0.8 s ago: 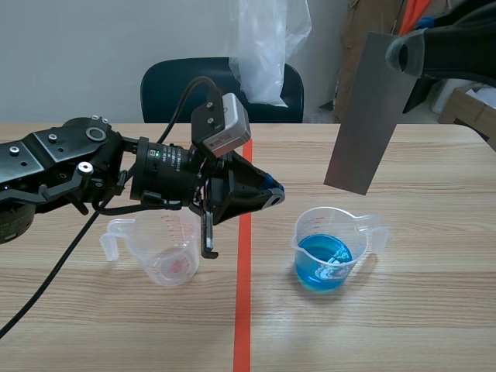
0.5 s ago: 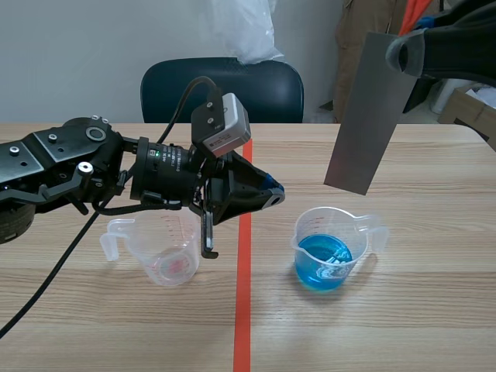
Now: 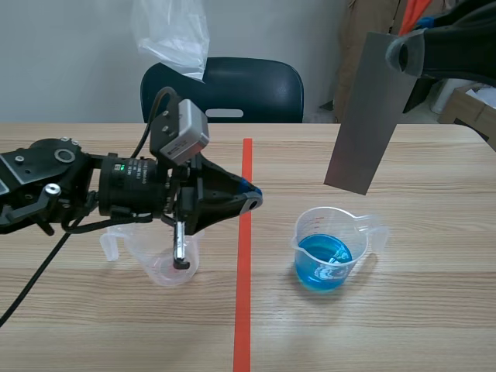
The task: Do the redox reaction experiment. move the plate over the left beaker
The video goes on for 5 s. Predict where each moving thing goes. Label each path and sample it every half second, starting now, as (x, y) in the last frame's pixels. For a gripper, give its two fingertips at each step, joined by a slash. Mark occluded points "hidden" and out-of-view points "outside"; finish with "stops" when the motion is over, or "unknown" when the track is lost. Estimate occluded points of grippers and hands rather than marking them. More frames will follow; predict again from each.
grey metal plate with red tag: (371, 110) (371, 112) (358, 116) (335, 119) (275, 115) (214, 117) (162, 126) (136, 136) (127, 145) (131, 148) (133, 148)
translucent plastic bag: (172, 33) (175, 31) (281, 45) (367, 56) hidden hidden hidden (329, 77) hidden hidden hidden
left gripper: (260, 192)/(262, 200) (145, 195)/(146, 202) (77, 239)/(102, 260) (22, 278)/(69, 309) (19, 297)/(80, 325) (15, 305)/(85, 331) (16, 303)/(85, 327) (14, 321)/(84, 343) (1, 335)/(75, 359) (2, 329)/(78, 356) (2, 329)/(78, 356)
right gripper: (394, 49)/(388, 56) (394, 50)/(388, 57) (378, 56)/(371, 63) (351, 60)/(344, 68) (281, 56)/(275, 64) (210, 60)/(204, 67) (151, 71)/(144, 79) (121, 82)/(114, 89) (110, 89)/(104, 96) (113, 92)/(107, 99) (115, 93)/(109, 100)

